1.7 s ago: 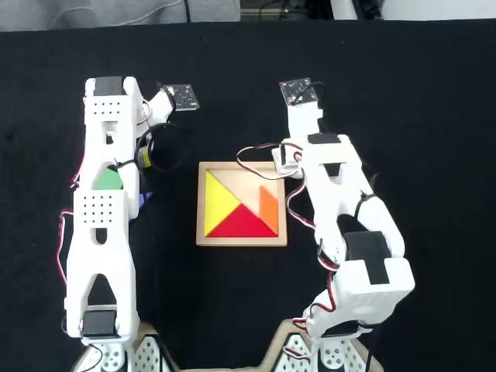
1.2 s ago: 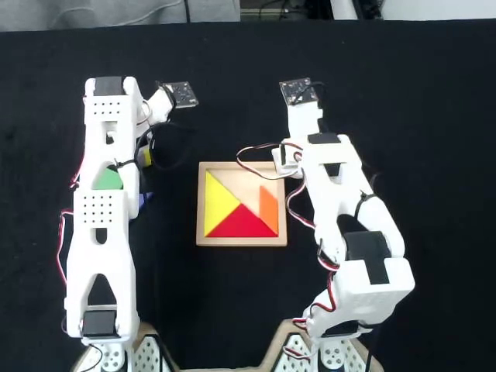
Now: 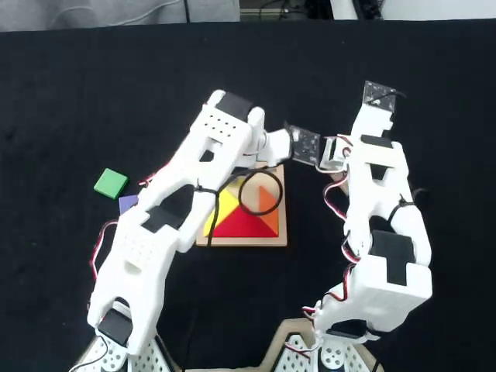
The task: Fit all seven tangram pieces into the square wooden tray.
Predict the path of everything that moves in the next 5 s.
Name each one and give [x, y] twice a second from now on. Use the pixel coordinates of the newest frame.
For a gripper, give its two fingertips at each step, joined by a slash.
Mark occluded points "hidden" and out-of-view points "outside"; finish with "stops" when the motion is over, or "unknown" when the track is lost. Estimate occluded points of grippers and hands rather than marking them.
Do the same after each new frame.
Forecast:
small blue triangle: hidden hidden [235, 179] [233, 181] [229, 179] [225, 178] [222, 177] stops
left gripper: [241, 181]/[229, 174] [240, 182]/[230, 173] [238, 182]/[230, 173] [239, 181]/[229, 174] [234, 177]/[224, 172] [231, 176]/[220, 171] [229, 177]/[218, 170] [222, 185]/[216, 171] [227, 182]/[215, 166] [150, 140]/[132, 136] [96, 142]/[77, 141]

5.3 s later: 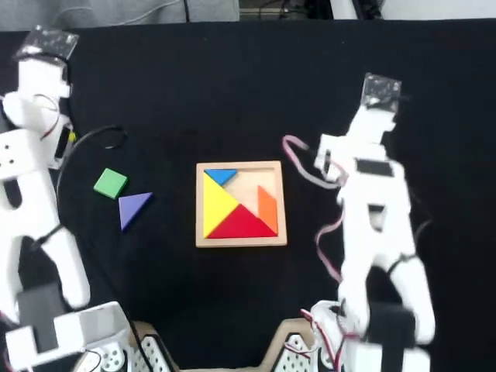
green square: [111, 183] [111, 183] [111, 183] [111, 183] [111, 184] [108, 186] [105, 188] [103, 188] [112, 176] [155, 178] hidden
left gripper: [70, 150]/[51, 150] [94, 197]/[77, 195] [97, 205]/[77, 201] [108, 199]/[85, 195] [126, 185]/[98, 182] [124, 191]/[96, 185] [122, 197]/[94, 188] [116, 194]/[92, 184] [127, 182]/[101, 172] [170, 186]/[145, 173] [218, 193]/[194, 180]
right gripper: [343, 175]/[357, 179] [327, 195]/[343, 195] [325, 196]/[340, 196] [323, 196]/[339, 195] [322, 194]/[338, 193] [322, 194]/[338, 193] [322, 194]/[338, 193] [322, 194]/[338, 193] [322, 194]/[338, 193] [334, 191]/[350, 192] [342, 189]/[357, 191]

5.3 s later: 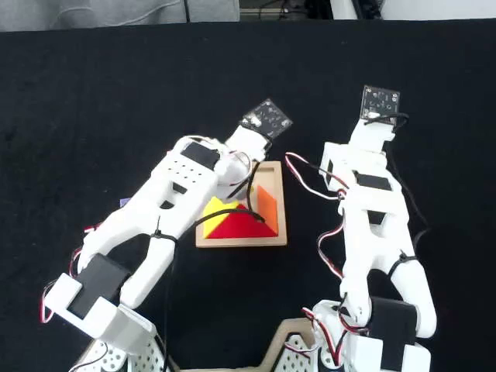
left gripper: [247, 198]/[223, 184] [249, 197]/[226, 181] [246, 197]/[225, 181] [258, 210]/[225, 181] [254, 195]/[220, 175] [242, 192]/[217, 176] [216, 190]/[191, 181] [171, 183]/[130, 190] [152, 205]/[116, 212] [133, 228]/[102, 235] [119, 245]/[92, 252]
right gripper: [346, 188]/[362, 191] [346, 188]/[362, 191] [346, 188]/[362, 191] [346, 188]/[362, 191] [346, 188]/[362, 191] [346, 188]/[362, 191] [346, 188]/[362, 191] [346, 188]/[362, 191] [344, 177]/[360, 178] [342, 165]/[358, 166] [339, 162]/[356, 162]

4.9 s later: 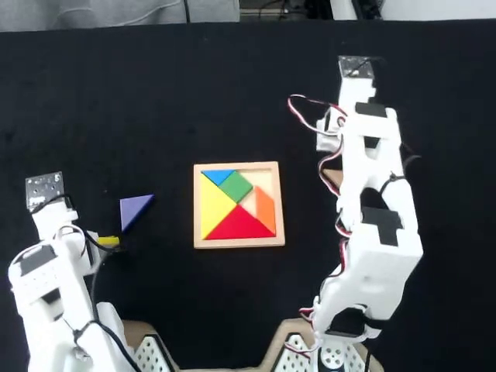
small brown triangle: [339, 178] hidden hidden hidden [342, 199] [342, 199] [342, 199] [344, 200] [345, 201] [344, 200] [338, 199]
right gripper: [340, 156]/[357, 157] [334, 185]/[355, 183] [327, 215]/[353, 210] [335, 207]/[358, 211] [330, 197]/[352, 206] [331, 185]/[357, 196] [336, 185]/[357, 196] [341, 189]/[359, 199] [342, 190]/[360, 200] [343, 190]/[358, 199] [335, 189]/[351, 197]

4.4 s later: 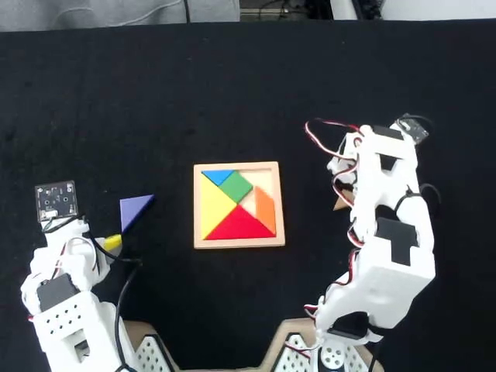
small brown triangle: [346, 201] [340, 199] [333, 198] [292, 195] [258, 198] [248, 204] stops
right gripper: [344, 191]/[360, 200] [336, 189]/[353, 197] [329, 187]/[346, 195] [284, 187]/[302, 190] [249, 193]/[267, 194] [239, 201]/[258, 201] [237, 200]/[258, 200] [236, 197]/[258, 196] [237, 196]/[257, 192] [239, 200]/[259, 195] [251, 195]/[270, 191]

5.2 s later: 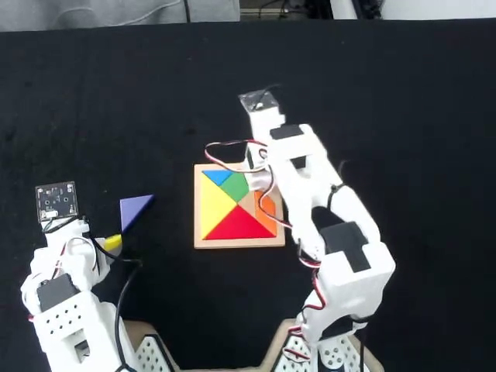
left gripper: [120, 243]/[100, 250] [120, 243]/[100, 250] [134, 235]/[103, 243] [142, 235]/[98, 226] [143, 227]/[107, 207] [151, 227]/[114, 208] [152, 228]/[114, 208] [152, 223]/[116, 206] [146, 215]/[118, 203] stops
right gripper: [257, 191]/[276, 188] [268, 178]/[289, 174] [281, 180]/[303, 178] [301, 180]/[323, 179] [302, 178]/[324, 178] [312, 178]/[334, 179] stops

